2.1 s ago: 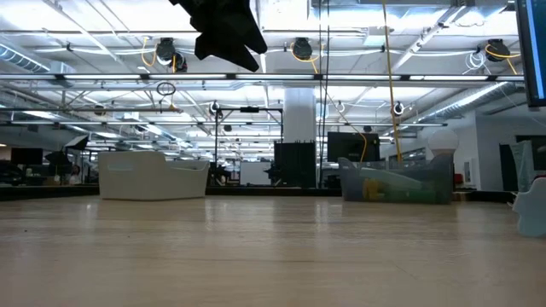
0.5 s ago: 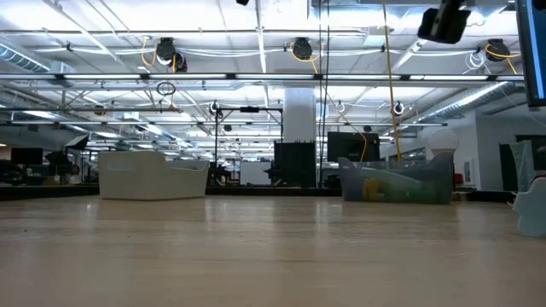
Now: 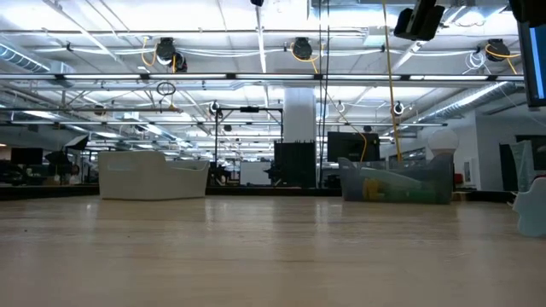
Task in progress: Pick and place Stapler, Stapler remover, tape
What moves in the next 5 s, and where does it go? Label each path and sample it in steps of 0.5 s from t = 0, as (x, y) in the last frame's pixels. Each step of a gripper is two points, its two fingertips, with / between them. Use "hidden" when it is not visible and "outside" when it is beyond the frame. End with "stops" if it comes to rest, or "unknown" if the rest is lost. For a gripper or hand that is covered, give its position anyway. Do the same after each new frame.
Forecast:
blue tape roll: hidden (354, 1) (349, 1) (344, 1) (342, 3) (339, 4) (337, 6) (230, 69) (178, 113) hidden hidden
robot's left gripper: outside outside outside (327, 5)/outside outside outside (328, 8)/(329, 6) (229, 71)/(229, 71) (176, 106)/(177, 107) (163, 150)/(164, 151) (173, 172)/(174, 172)

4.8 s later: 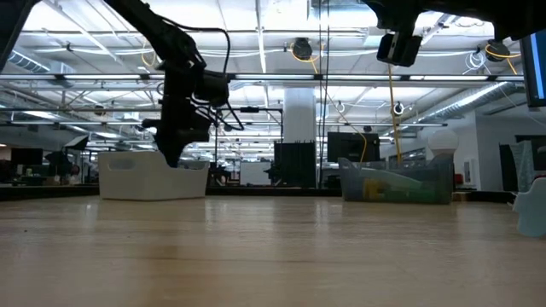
robot's left gripper: (168, 167)/(169, 167) (180, 172)/(182, 173) (178, 171)/(185, 173) (200, 113)/(206, 110) (254, 56)/(257, 47) (262, 62)/(265, 51) (262, 72)/(266, 61) (266, 68)/(270, 56) stops

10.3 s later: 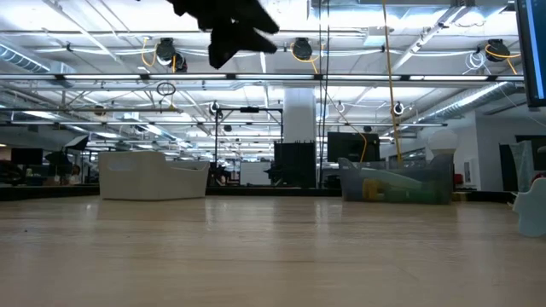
bright red tape roll: hidden hidden hidden hidden hidden (327, 1) (321, 1) (306, 5) (248, 38) (199, 88) (174, 136)
robot's left gripper: (276, 48)/(278, 32) outside outside outside outside outside outside outside (253, 32)/(254, 29) (192, 97)/(194, 97) (175, 140)/(177, 141)
robot's right gripper: outside outside outside/(345, 0) outside/(334, 2) outside (319, 6)/(320, 10) (315, 2)/(315, 7) outside/(315, 9) outside/(326, 10) outside/(329, 7) outside

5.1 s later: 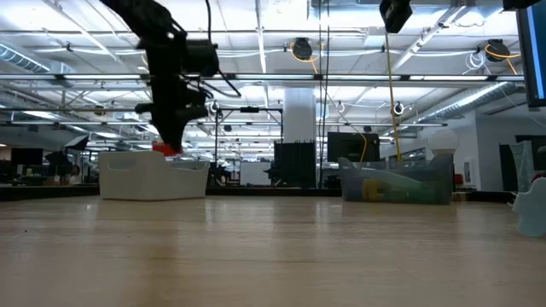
robot's left gripper: (175, 149)/(176, 150) (167, 173)/(169, 173) (175, 173)/(177, 174) (171, 173)/(174, 174) (171, 173)/(174, 174) (168, 170)/(176, 173) (198, 126)/(205, 124) (277, 33)/(280, 18) (298, 2)/outside outside (297, 2)/outside

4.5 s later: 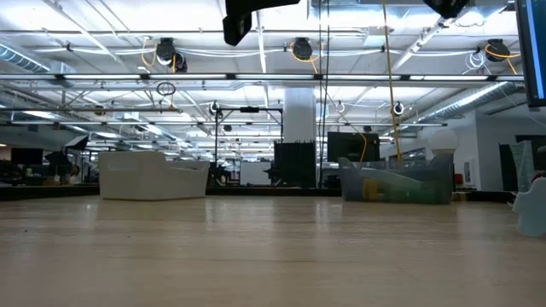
robot's left gripper: outside (297, 1)/outside (293, 8)/outside (292, 9)/outside (292, 11)/outside (292, 14)/outside (292, 12)/outside outside outside outside outside

